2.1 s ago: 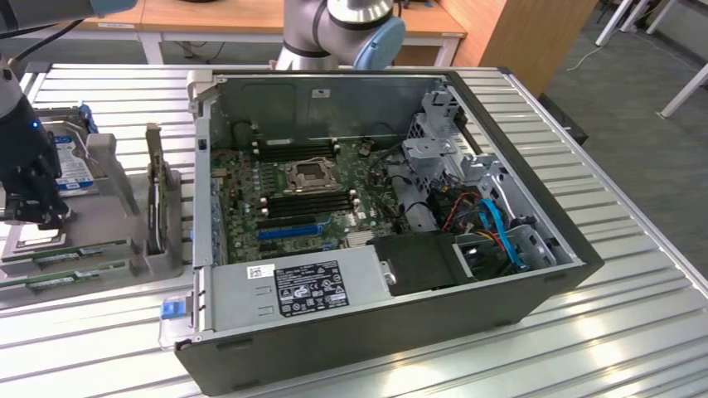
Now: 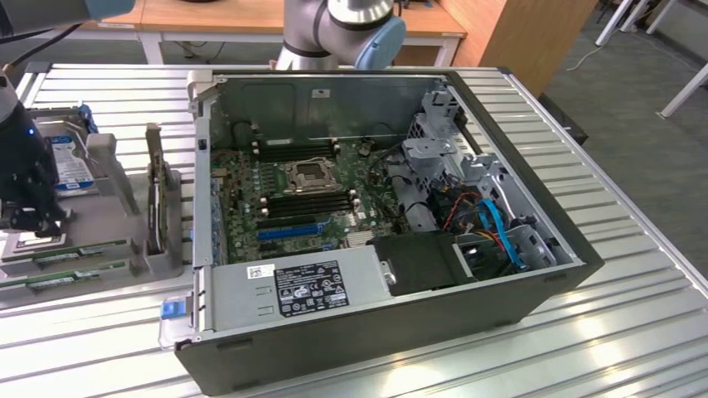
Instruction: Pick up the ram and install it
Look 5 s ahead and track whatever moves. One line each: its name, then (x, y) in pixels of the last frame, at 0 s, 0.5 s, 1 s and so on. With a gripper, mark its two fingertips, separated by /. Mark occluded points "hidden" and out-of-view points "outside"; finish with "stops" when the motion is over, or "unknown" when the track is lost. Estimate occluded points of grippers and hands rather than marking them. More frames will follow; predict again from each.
black robot gripper: (45, 237)/(51, 223) (43, 240)/(49, 226) (41, 243)/(46, 230) (38, 247)/(44, 233) (36, 250)/(41, 236) (34, 254)/(39, 240) (31, 258)/(37, 244) (30, 261)/(35, 247) stops

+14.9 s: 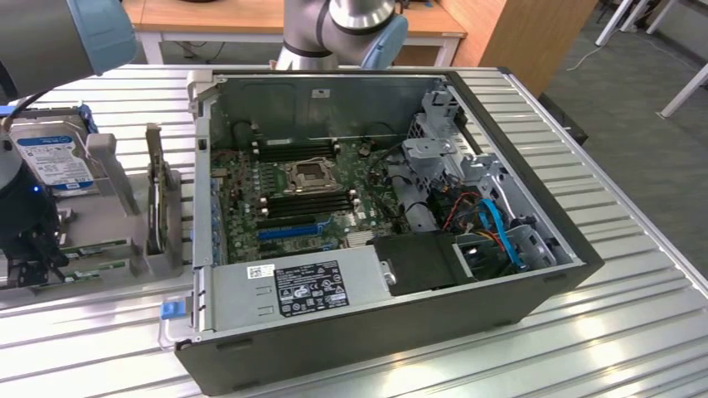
black robot gripper: (43, 283)/(49, 269) (49, 282)/(53, 268) (54, 282)/(59, 268) (60, 282)/(64, 268) (64, 281)/(67, 267) (67, 281)/(71, 266) stops

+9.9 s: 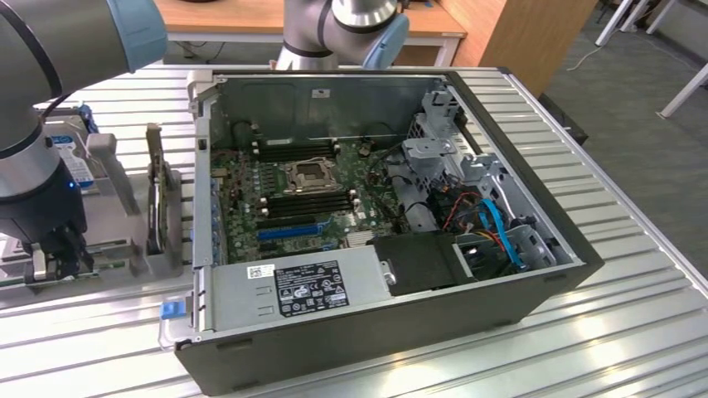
green RAM stick: (60, 275) (60, 275) (59, 275) (59, 275) (59, 274) (58, 274) (57, 273) (55, 272) (53, 271) (49, 269) (45, 266)
black robot gripper: (70, 275)/(71, 271) (69, 275)/(71, 271) (69, 275)/(70, 270) (69, 275)/(70, 270) (69, 274)/(70, 270) (68, 274)/(69, 269) (67, 273)/(68, 268) (66, 271)/(67, 267) (63, 269)/(64, 264) (61, 266)/(62, 262) (58, 263)/(59, 259)

